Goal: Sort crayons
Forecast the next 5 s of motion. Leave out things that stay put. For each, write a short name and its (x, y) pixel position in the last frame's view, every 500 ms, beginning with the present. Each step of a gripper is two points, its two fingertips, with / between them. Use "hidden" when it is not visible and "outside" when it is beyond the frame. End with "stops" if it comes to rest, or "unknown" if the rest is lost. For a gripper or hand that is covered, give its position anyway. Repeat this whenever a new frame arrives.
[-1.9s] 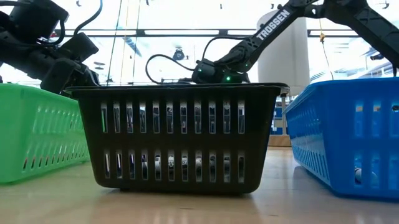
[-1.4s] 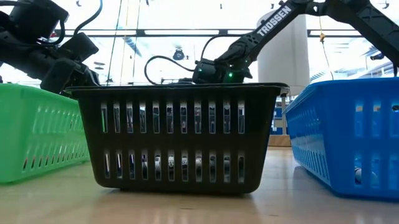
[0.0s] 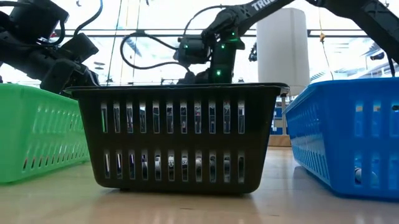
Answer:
black plastic basket: (177, 137) (177, 137) (177, 137) (177, 137) (182, 137) (188, 137) stops
robot's right gripper: (212, 131)/(212, 131) (205, 118)/(206, 118) (198, 105)/(198, 105) (185, 86)/(186, 87) (202, 85)/(203, 87) (216, 118)/(216, 120) (207, 100)/(208, 108) (219, 121)/(223, 122) (214, 131)/(216, 129) (213, 137)/(212, 135) (218, 148)/(216, 146)

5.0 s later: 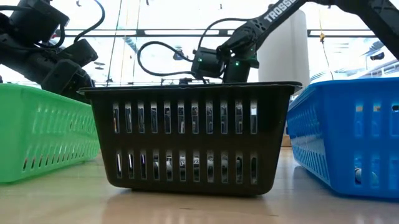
robot's right gripper: (218, 148)/(216, 146) (222, 148)/(221, 148) (222, 148)/(222, 148) (231, 148)/(231, 148) (219, 131)/(219, 131) (209, 117)/(209, 117) (200, 101)/(200, 101) (207, 97)/(207, 97) (257, 97)/(257, 97) (308, 86)/(308, 86) (353, 92)/(353, 92)

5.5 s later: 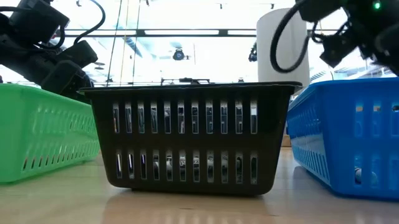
robot's right gripper: outside outside (398, 138)/(397, 138) outside/(394, 120) (298, 95)/(297, 94) (243, 90)/(246, 90) (221, 117)/(227, 118) (192, 133)/(196, 132) (179, 132)/(182, 131) (174, 145)/(176, 144) (178, 147)/(179, 146)

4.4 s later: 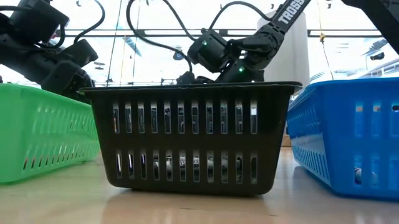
brown crayon: hidden hidden hidden hidden hidden (323, 86) (361, 76) hidden hidden hidden hidden
robot's right gripper: (173, 144)/(176, 143) (175, 145)/(177, 144) (183, 150)/(183, 150) (187, 143)/(187, 143) (212, 115)/(212, 115) (287, 98)/(287, 98) (377, 76)/(376, 76) outside (392, 136)/(379, 135) (315, 96)/(308, 95) (228, 73)/(232, 72)

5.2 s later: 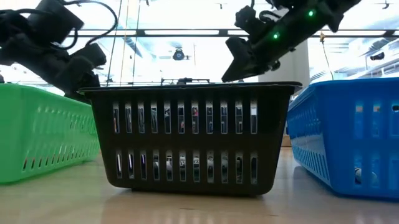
robot's left gripper: (120, 111)/(120, 110) (137, 126)/(138, 126) (154, 139)/(157, 140) (160, 143)/(163, 144) (157, 153)/(158, 154) (157, 144)/(157, 144) (158, 109)/(158, 109) (110, 83)/(107, 80) (35, 82)/(27, 79) (37, 117)/(29, 119) (40, 140)/(28, 144)
robot's right gripper: (223, 80)/(228, 80) (219, 80)/(224, 80) (217, 80)/(221, 81) (216, 79)/(220, 80) (216, 79)/(219, 80) (224, 93)/(227, 94) (229, 103)/(233, 104) stops

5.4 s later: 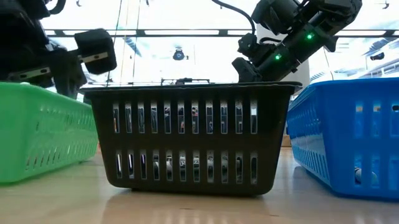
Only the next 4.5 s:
robot's left gripper: (70, 124)/(41, 135) (130, 91)/(113, 101) (160, 110)/(155, 114) (162, 133)/(155, 138) (166, 140)/(157, 145) (164, 141)/(155, 145) (165, 148)/(156, 150) (164, 145)/(155, 147) (157, 146)/(157, 146) (160, 144)/(160, 144)

